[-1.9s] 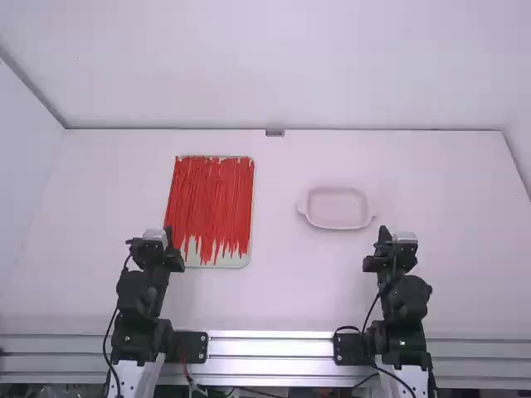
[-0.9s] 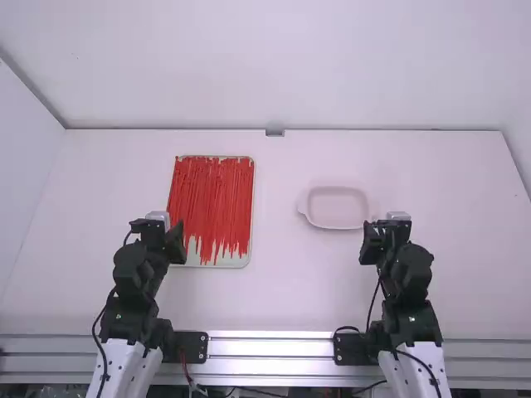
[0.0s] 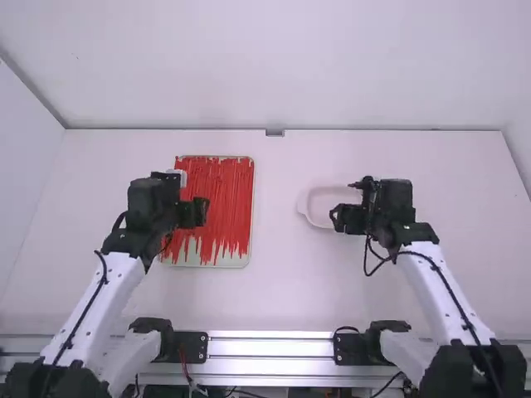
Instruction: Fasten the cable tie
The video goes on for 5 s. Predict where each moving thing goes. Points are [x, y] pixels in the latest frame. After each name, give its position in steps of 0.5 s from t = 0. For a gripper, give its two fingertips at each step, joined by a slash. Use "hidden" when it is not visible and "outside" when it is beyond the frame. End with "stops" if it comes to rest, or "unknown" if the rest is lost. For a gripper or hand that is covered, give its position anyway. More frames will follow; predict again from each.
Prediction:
robot's left gripper: [182, 201]/[209, 201] [189, 201]/[219, 199] [183, 173]/[215, 171] [191, 157]/[222, 154] [197, 159]/[226, 156] [202, 168]/[225, 165] [211, 177]/[224, 176] [208, 175]/[217, 175] [210, 174]/[216, 174] stops
robot's right gripper: [329, 213]/[355, 213] [309, 213]/[338, 212] [305, 195]/[335, 191] [304, 188]/[334, 182] [298, 192]/[328, 185] stops

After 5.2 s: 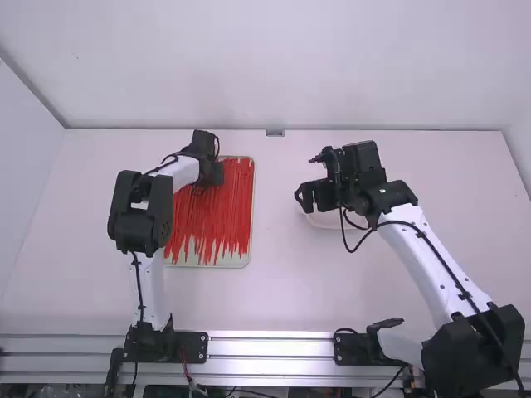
red cable tie: [205, 204] [206, 204] [206, 204] [207, 204] [207, 204] [204, 199] [202, 195] [211, 202] [248, 204] [263, 201] [275, 193]
robot's left gripper: [211, 178]/[215, 178] [208, 176]/[212, 176] [211, 175]/[217, 175] [211, 179]/[216, 179] [213, 178]/[215, 178] [205, 169]/[206, 169] [187, 144]/[189, 143] [201, 156]/[202, 156] [239, 150]/[240, 151] [249, 145]/[250, 145] [248, 143]/[258, 144]
robot's right gripper: [296, 195]/[327, 186] [296, 195]/[327, 186] [296, 195]/[328, 187] [296, 197]/[328, 188] [296, 197]/[328, 188] [296, 196]/[328, 188] [292, 192]/[322, 183] [275, 195]/[300, 183] [250, 201]/[269, 182] [254, 190]/[261, 184] [258, 187]/[258, 187]

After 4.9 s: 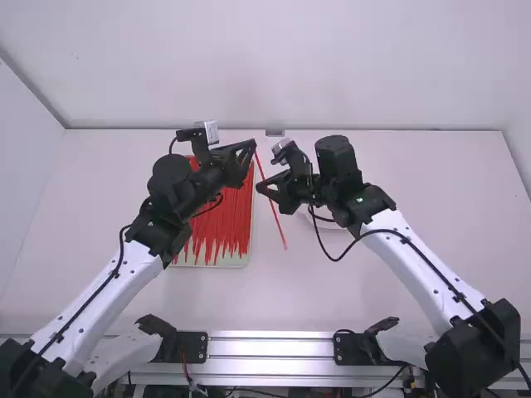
red cable tie: [270, 197] [292, 178] [307, 162] [298, 160] [295, 157] [292, 155] [291, 150] [276, 142] [254, 137] [257, 150] [260, 162]
robot's left gripper: [250, 143]/[255, 144] [231, 137]/[253, 141] [246, 106]/[268, 131] [282, 101]/[281, 139] [296, 118]/[294, 134] [295, 121]/[295, 121] [294, 117]/[294, 117] [275, 104]/[275, 104] [248, 92]/[248, 92] [241, 93]/[241, 93] [252, 113]/[252, 113]
robot's right gripper: [258, 187]/[258, 187] [279, 176]/[279, 176] [298, 158]/[298, 158] [284, 163]/[284, 163] [279, 160]/[279, 160] [279, 159]/[279, 159] [277, 180]/[281, 141] [278, 180]/[284, 139] [279, 184]/[284, 133] [270, 190]/[271, 141] [269, 192]/[269, 144]

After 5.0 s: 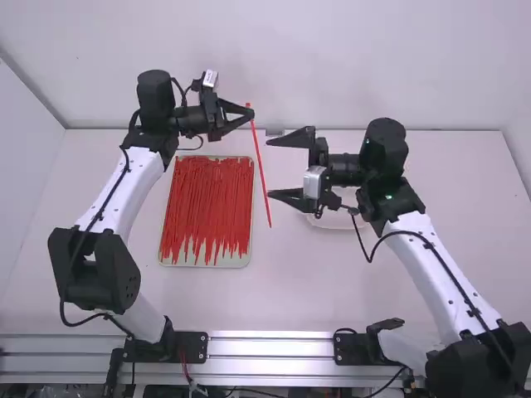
robot's right gripper: [268, 193]/[268, 145] [265, 199]/[262, 157] [260, 201]/[256, 165] [256, 203]/[251, 174] [254, 196]/[252, 185] [254, 196]/[253, 187] [254, 198]/[253, 191] [255, 200]/[253, 193] [254, 197]/[254, 197] [254, 194]/[254, 194] [252, 178]/[252, 178]

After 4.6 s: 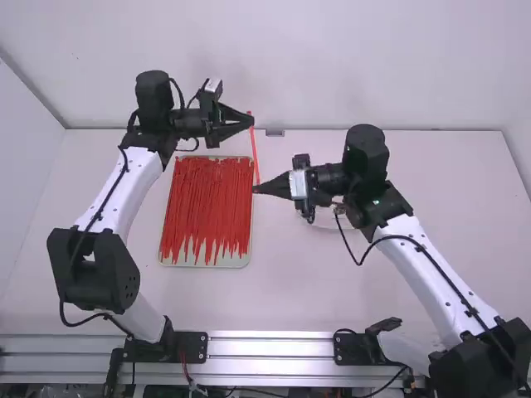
red cable tie: [256, 161] [256, 157] [256, 154] [258, 154] [263, 159] [267, 156] [269, 159] stops
robot's left gripper: [253, 120]/[253, 120] [253, 122]/[253, 122] [253, 123]/[253, 123] [254, 129]/[254, 129] [269, 141]/[269, 141] [269, 134]/[269, 134] [269, 137]/[269, 137] [269, 144]/[269, 144] stops
robot's right gripper: [253, 191]/[253, 191] [252, 177]/[252, 177] [259, 163]/[259, 163] [251, 168]/[251, 168] [260, 167]/[260, 167] [265, 166]/[265, 166] [266, 169]/[266, 169] [266, 169]/[266, 169] [265, 170]/[265, 170] [265, 166]/[265, 166] [265, 164]/[265, 164]

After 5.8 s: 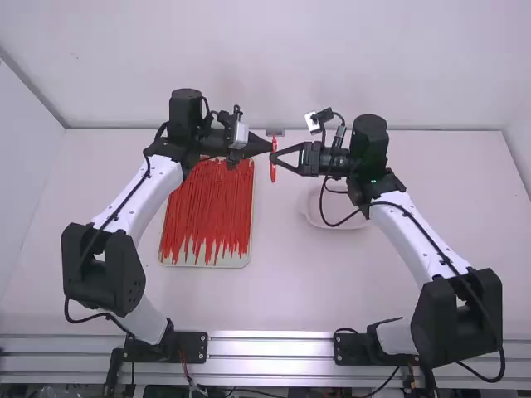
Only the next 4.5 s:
red cable tie: [273, 160] [274, 161] [274, 161] [276, 162] [274, 164] [275, 166] [276, 169] stops
robot's left gripper: [276, 148]/[276, 148] [277, 149]/[277, 149] [277, 151]/[277, 151] [280, 153]/[280, 153] [278, 153]/[278, 153] [280, 160]/[280, 160] [281, 161]/[281, 161] stops
robot's right gripper: [272, 156]/[272, 156] [273, 153]/[273, 153] [275, 151]/[275, 151] [276, 150]/[276, 150] [278, 152]/[280, 153] [281, 151]/[282, 153] [281, 153]/[282, 153] [281, 149]/[282, 149] stops

